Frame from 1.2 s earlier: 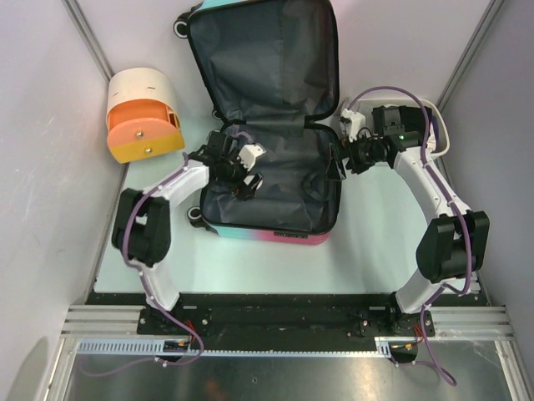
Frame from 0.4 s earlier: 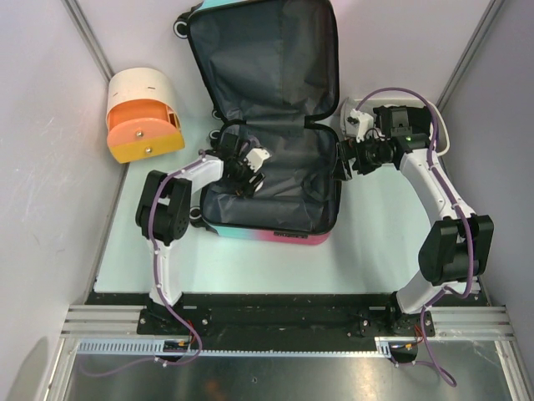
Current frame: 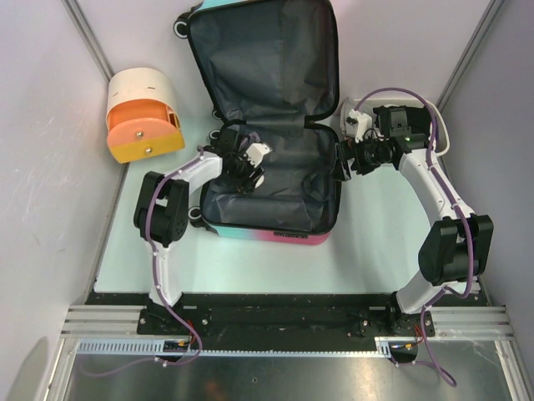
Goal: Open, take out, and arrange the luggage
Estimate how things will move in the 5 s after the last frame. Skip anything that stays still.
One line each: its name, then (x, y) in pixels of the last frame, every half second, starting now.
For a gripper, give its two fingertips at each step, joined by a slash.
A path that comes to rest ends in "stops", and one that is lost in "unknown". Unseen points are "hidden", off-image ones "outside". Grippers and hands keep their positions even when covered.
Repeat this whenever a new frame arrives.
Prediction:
small white round item: (257, 180) (228, 157) (187, 136) (146, 115) (144, 114) (146, 116) hidden hidden hidden hidden hidden
orange drawer: (142, 124) (142, 124) (142, 124) (142, 124) (142, 124) (142, 123) (141, 119) (141, 114) stops
yellow drawer: (146, 141) (146, 141) (146, 141) (146, 141) (146, 141) (146, 141) (146, 141) (146, 141) (146, 141) (146, 138) (144, 130)
robot's left gripper: (244, 179)/(253, 190) (210, 128)/(224, 137) (128, 91)/(147, 94) (121, 106)/(143, 107) (126, 107)/(143, 108) (135, 132)/(142, 131) (133, 119)/(143, 117) (126, 113)/(145, 111) (127, 141)/(147, 139) (139, 157)/(153, 154) (137, 129)/(152, 126)

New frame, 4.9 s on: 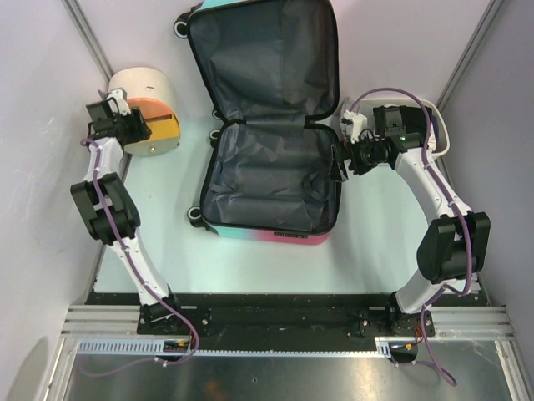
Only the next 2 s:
robot's left gripper: (136, 134)/(151, 131) (140, 127)/(156, 125) (142, 100)/(169, 101) (212, 142)/(235, 153) (200, 170)/(225, 180)
robot's right gripper: (329, 178)/(349, 169) (343, 163)/(365, 155) (374, 133)/(400, 129) (352, 157)/(376, 152) (354, 177)/(380, 169)

